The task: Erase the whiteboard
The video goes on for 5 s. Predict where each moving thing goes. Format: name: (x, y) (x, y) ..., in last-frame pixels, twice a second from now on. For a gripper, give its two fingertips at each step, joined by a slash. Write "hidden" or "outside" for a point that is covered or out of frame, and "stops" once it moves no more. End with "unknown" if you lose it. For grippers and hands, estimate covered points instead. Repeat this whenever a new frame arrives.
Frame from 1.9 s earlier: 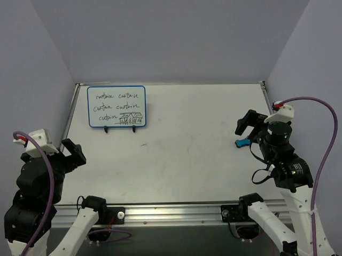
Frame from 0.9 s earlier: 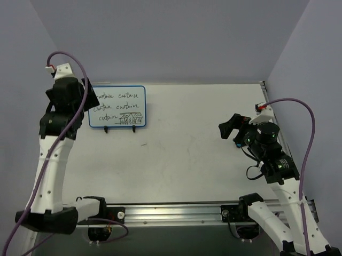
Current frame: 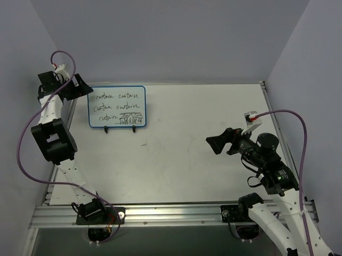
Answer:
blue-framed whiteboard: (116, 107) (116, 107) (116, 107) (116, 107) (118, 106) (116, 104) (116, 102) (117, 102) (115, 96) (118, 88) (143, 80)
robot's left gripper: (80, 93)/(92, 90) (90, 91)/(96, 89) (96, 89)/(97, 88) (98, 90)/(99, 90) (99, 89)/(99, 89) (97, 86)/(97, 86) (96, 85)/(96, 85) (97, 85)/(97, 85) (94, 79)/(94, 79) (96, 71)/(96, 71) (123, 55)/(123, 55)
robot's right gripper: (207, 138)/(223, 134) (206, 136)/(223, 134) (204, 137)/(221, 134) (201, 137)/(219, 134) (200, 138)/(218, 134) (199, 138)/(217, 134) (199, 137)/(217, 134) (199, 137)/(217, 134) (198, 137)/(216, 133) (198, 137)/(217, 133) (211, 128)/(232, 131)

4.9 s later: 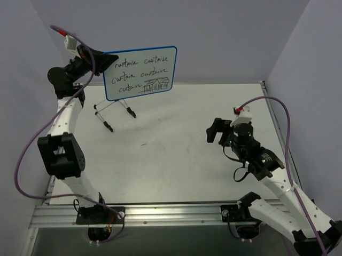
blue-framed whiteboard: (139, 74) (166, 129) (152, 144) (142, 155) (142, 157) (143, 158) (144, 158) (144, 158) (145, 157) (146, 158) (147, 159)
blue eraser: hidden (243, 142) (243, 142) (243, 142) (243, 142) (243, 142) (243, 142) (221, 138) (170, 144) (143, 148) (137, 146)
robot's left gripper: (116, 55)/(116, 55) (148, 107)/(148, 107) (129, 129)/(129, 129) (129, 134)/(129, 134) (129, 137)/(130, 137) (131, 137)/(131, 138) (131, 138)/(132, 138) (131, 137)/(132, 137) (130, 135)/(131, 135) (129, 137)/(130, 137) (130, 138)/(130, 138)
robot's right gripper: (207, 130)/(228, 131) (238, 118)/(259, 128) (241, 120)/(258, 132) (244, 134)/(254, 144) (243, 140)/(251, 149) (241, 139)/(247, 147) (242, 140)/(245, 145) (232, 133)/(236, 136) (170, 139)/(174, 139) (142, 147)/(146, 146) (133, 144)/(138, 143)

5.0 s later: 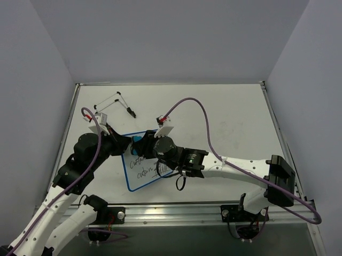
blue-framed whiteboard: (148, 159) (146, 162) (144, 162) (141, 161) (141, 160) (142, 157) (143, 156) (145, 152) (147, 145) (148, 142) (150, 141)
blue eraser: (136, 146) (135, 148) (135, 155) (132, 155) (128, 157) (141, 138) (144, 135) (149, 144) (160, 145) (161, 138) (162, 130)
robot's left gripper: (130, 138)/(130, 138) (129, 140)/(129, 140) (128, 141)/(128, 141) (125, 140)/(126, 140) (126, 140)/(126, 140) (126, 137)/(126, 137) (125, 138)/(126, 137) (131, 138)/(132, 138) (135, 135)/(136, 136) stops
robot's right gripper: (134, 144)/(139, 143) (133, 147)/(137, 147) (132, 155)/(136, 155) (128, 154)/(133, 153) (123, 158)/(128, 156) (136, 139)/(139, 138) (145, 132)/(149, 131) (139, 150)/(143, 148) (163, 147)/(166, 146) (156, 134)/(159, 134) (162, 130)/(165, 130)

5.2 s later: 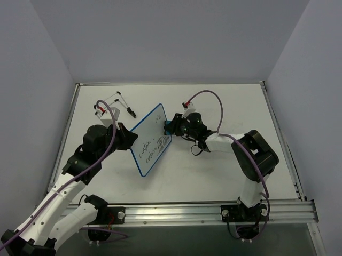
blue-framed whiteboard: (151, 140) (155, 140) (156, 141) (154, 141) (157, 140) (160, 138) (160, 137) (160, 137) (163, 139) (168, 145) (168, 146)
blue eraser: (168, 127) (161, 119) (163, 115) (162, 124) (153, 142) (154, 148) (156, 150) (163, 140) (164, 136) (157, 139) (158, 158)
robot's left gripper: (137, 136)/(138, 136) (140, 138)/(141, 138) (141, 149)/(142, 149) (140, 148)/(141, 148) (142, 146)/(143, 146) (146, 145)/(147, 145) (146, 144)/(146, 144) (146, 144)/(147, 144) (147, 144)/(147, 144) (152, 150)/(152, 150) (150, 154)/(150, 154)
robot's right gripper: (165, 127)/(169, 127) (153, 118)/(156, 117) (164, 115)/(167, 115) (163, 119)/(166, 119) (147, 147)/(150, 145) (160, 149)/(164, 149) (153, 149)/(156, 149) (160, 138)/(163, 138) (166, 136)/(170, 136) (151, 135)/(154, 135) (155, 150)/(159, 151)

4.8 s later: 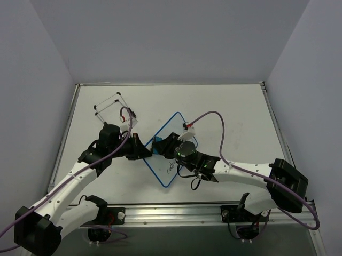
blue-framed whiteboard: (170, 149) (165, 144) (164, 143) (163, 141) (162, 140) (160, 139) (159, 139) (159, 138) (158, 137) (157, 136) (156, 135)
blue eraser: (157, 146) (160, 172) (156, 162) (157, 156) (177, 155) (165, 149) (162, 153) (167, 151) (170, 142) (171, 137) (172, 135)
robot's left gripper: (151, 153)/(151, 153) (147, 151)/(148, 151) (146, 149)/(147, 149) (146, 150)/(146, 150) (147, 149)/(147, 149) (145, 149)/(146, 149) stops
robot's right gripper: (154, 144)/(157, 145) (158, 169)/(162, 170) (157, 162)/(161, 162) (157, 154)/(161, 155) (173, 157)/(177, 158) (157, 145)/(161, 146) (167, 160)/(171, 161) (159, 152)/(163, 152) (174, 144)/(178, 144) (164, 136)/(168, 137) (171, 135)/(175, 136)

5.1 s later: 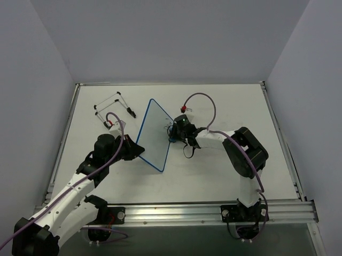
blue eraser: (173, 135) (161, 128) (150, 133) (157, 137) (171, 138) (154, 144) (154, 139) (173, 128) (168, 123) (166, 120) (173, 121)
robot's right gripper: (171, 134)/(174, 135) (158, 126)/(162, 127) (144, 132)/(148, 133) (151, 137)/(154, 138) (169, 137)/(173, 139) (150, 145)/(154, 145) (153, 137)/(156, 137) (170, 128)/(174, 128) (165, 122)/(169, 123) (163, 120)/(167, 121) (172, 121)/(175, 122)

